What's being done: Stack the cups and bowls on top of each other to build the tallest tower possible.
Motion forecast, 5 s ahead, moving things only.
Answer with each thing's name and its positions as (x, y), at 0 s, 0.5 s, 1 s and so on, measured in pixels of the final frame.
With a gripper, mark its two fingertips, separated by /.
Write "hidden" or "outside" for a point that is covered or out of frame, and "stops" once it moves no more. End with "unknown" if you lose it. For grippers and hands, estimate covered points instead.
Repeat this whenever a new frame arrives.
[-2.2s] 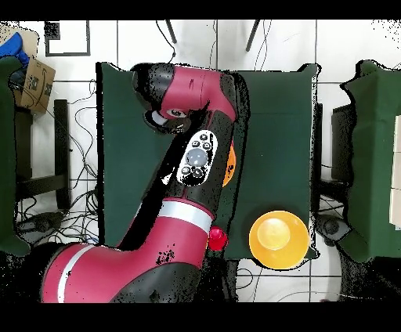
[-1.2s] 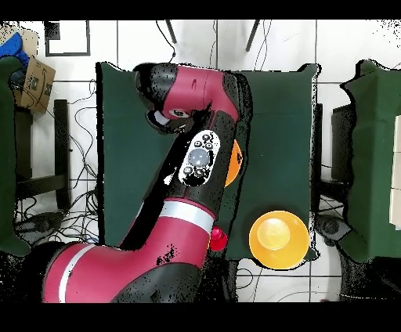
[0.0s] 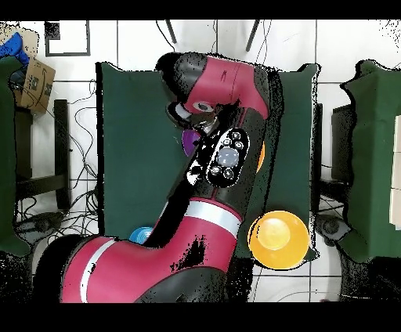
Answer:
orange bowl: (231, 150) (231, 150) (231, 150) (227, 150) (224, 150) (223, 151) (221, 151) stops
gripper: (208, 134)/(208, 134) (209, 136)/(209, 136) (210, 132)/(210, 132) (207, 132)/(207, 132) (203, 132)/(203, 132) (203, 132)/(203, 132) (202, 131)/(202, 131) stops

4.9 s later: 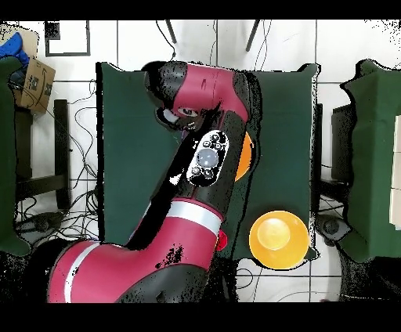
gripper: (200, 131)/(200, 131) (201, 125)/(201, 125) (200, 126)/(200, 126) (199, 126)/(199, 126) (194, 123)/(203, 131) (194, 123)/(203, 132) (194, 122)/(203, 131) (193, 116)/(203, 125) (191, 101)/(201, 111) (186, 81)/(197, 91) (166, 69)/(178, 79)

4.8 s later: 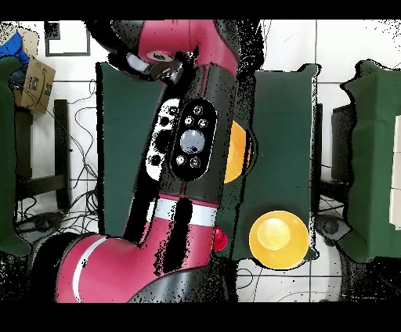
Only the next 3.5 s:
gripper: (173, 71)/(185, 80) (153, 72)/(165, 82) (147, 83)/(157, 93) (149, 94)/(159, 104) (151, 95)/(161, 104) (151, 94)/(161, 103) (154, 89)/(163, 99) (159, 83)/(169, 93)

